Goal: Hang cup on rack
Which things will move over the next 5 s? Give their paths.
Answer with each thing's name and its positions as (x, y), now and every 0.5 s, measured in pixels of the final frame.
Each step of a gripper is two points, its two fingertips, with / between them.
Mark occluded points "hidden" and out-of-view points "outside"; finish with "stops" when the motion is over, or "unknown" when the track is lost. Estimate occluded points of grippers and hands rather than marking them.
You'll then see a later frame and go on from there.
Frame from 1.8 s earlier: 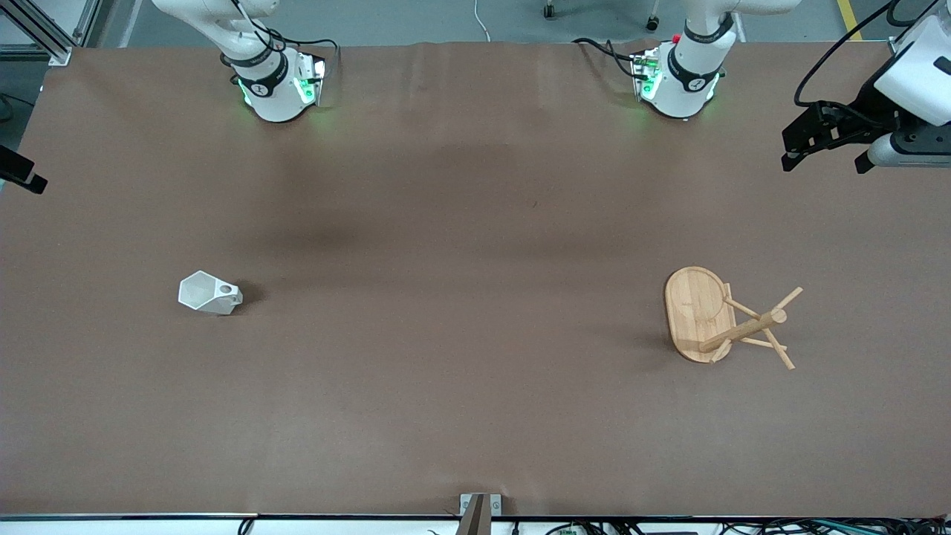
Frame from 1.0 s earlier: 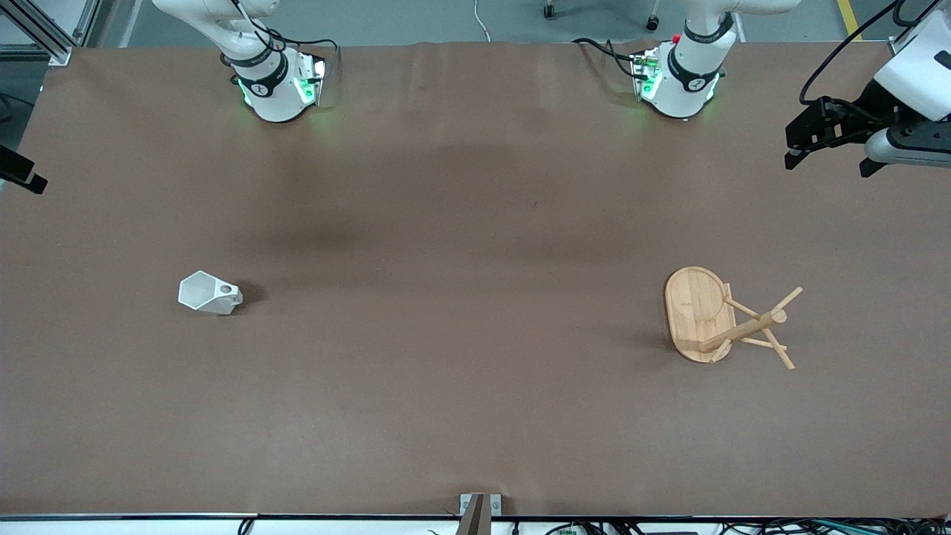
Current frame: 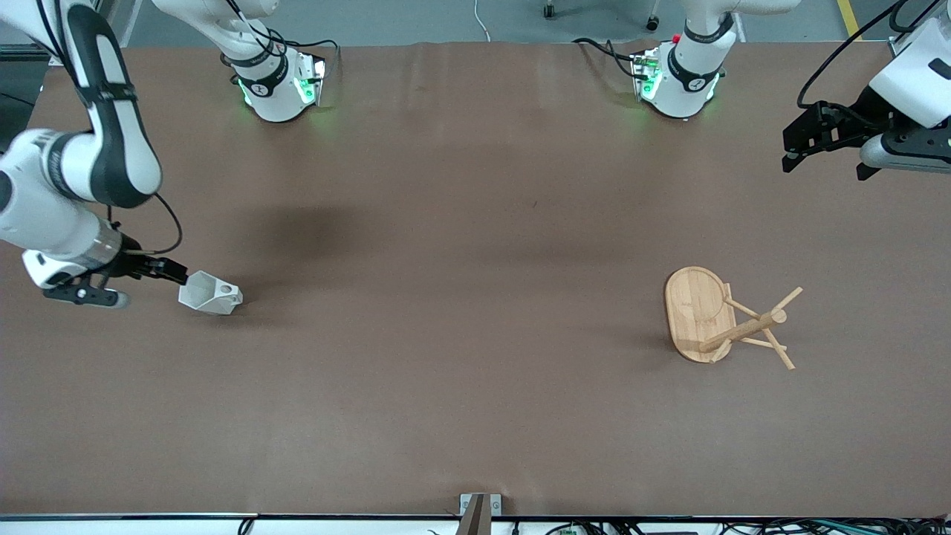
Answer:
white faceted cup: (210, 293) (210, 293) (210, 294) (204, 296) (233, 290) (329, 264) (421, 232) (451, 210) (473, 192) (470, 183) (464, 181)
robot's left gripper: (787, 167)/(856, 174) (783, 173)/(851, 180) (782, 173)/(850, 180) (780, 174)/(848, 182) (769, 173)/(835, 182) (665, 141)/(725, 166) (564, 118)/(617, 153) (506, 123)/(549, 163) (489, 134)/(517, 180) (477, 154)/(498, 200) (473, 156)/(490, 203)
robot's right gripper: (138, 274)/(180, 280) (154, 289)/(194, 293) (173, 294)/(196, 296) (182, 298)/(184, 298) (186, 296)/(188, 296) (334, 267)/(335, 267) (423, 230)/(424, 229) (449, 207)/(450, 206) (459, 198)/(460, 198) (458, 184)/(459, 183) (452, 186)/(453, 185)

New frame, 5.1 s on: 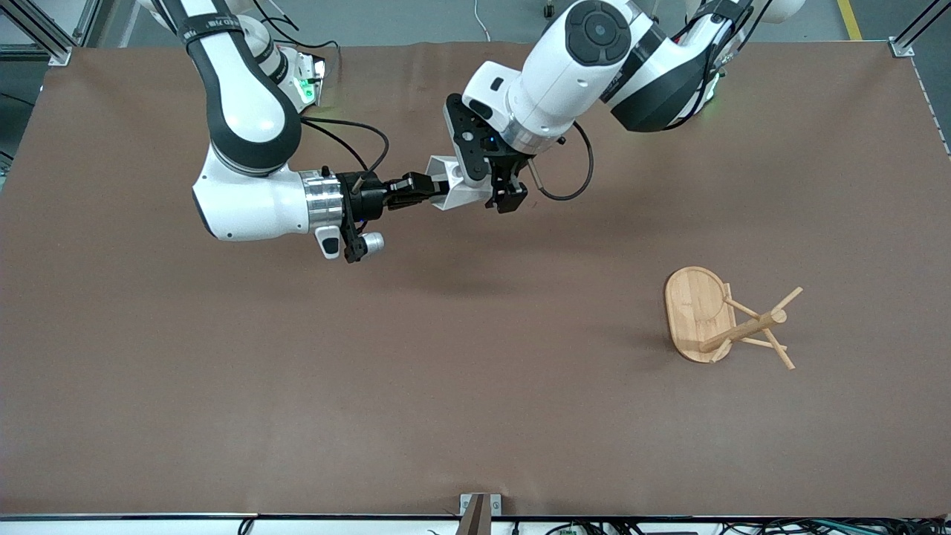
white faceted cup: (462, 181) (462, 180) (462, 179) (467, 190) (517, 222) (580, 260) (633, 280) (664, 277) (686, 292) (700, 305) (709, 310)
robot's left gripper: (474, 156)/(490, 204) (476, 164)/(486, 199) (475, 162)/(486, 197) (477, 165)/(490, 200) (530, 210)/(556, 240) (567, 237)/(601, 257) (625, 248)/(661, 259) (652, 244)/(687, 255) (684, 260)/(717, 275) (689, 276)/(722, 291) (700, 280)/(733, 296)
robot's right gripper: (451, 187)/(452, 186) (449, 187)/(450, 186) (449, 185)/(451, 184) (430, 180)/(444, 169) (311, 238)/(339, 225) (139, 249)/(192, 252) (1, 180)/(62, 193) outside/(49, 185) stops

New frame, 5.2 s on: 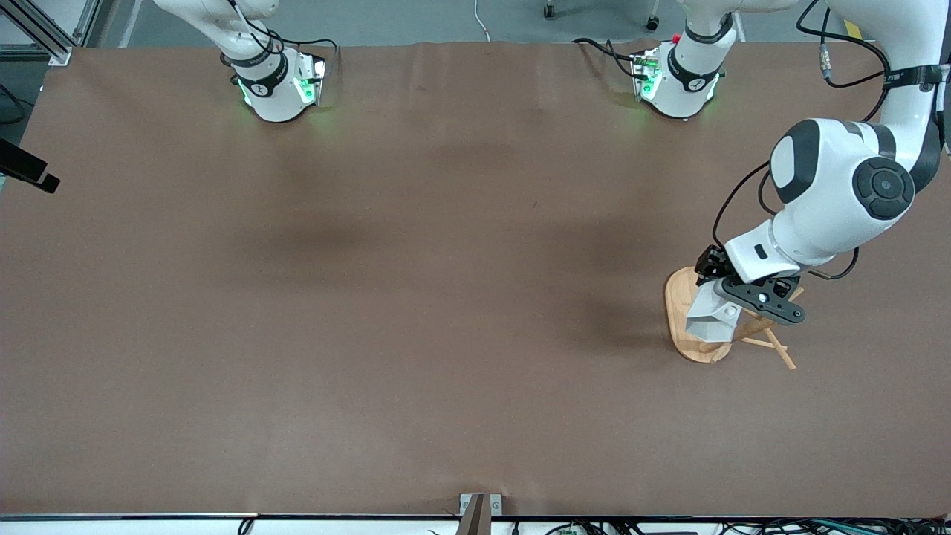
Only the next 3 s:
robot's left gripper: (702, 282)/(735, 297) (707, 291)/(741, 306) (713, 293)/(760, 313) (694, 271)/(746, 281) (738, 180)/(799, 188) (778, 98)/(847, 107) (788, 122)/(860, 129)

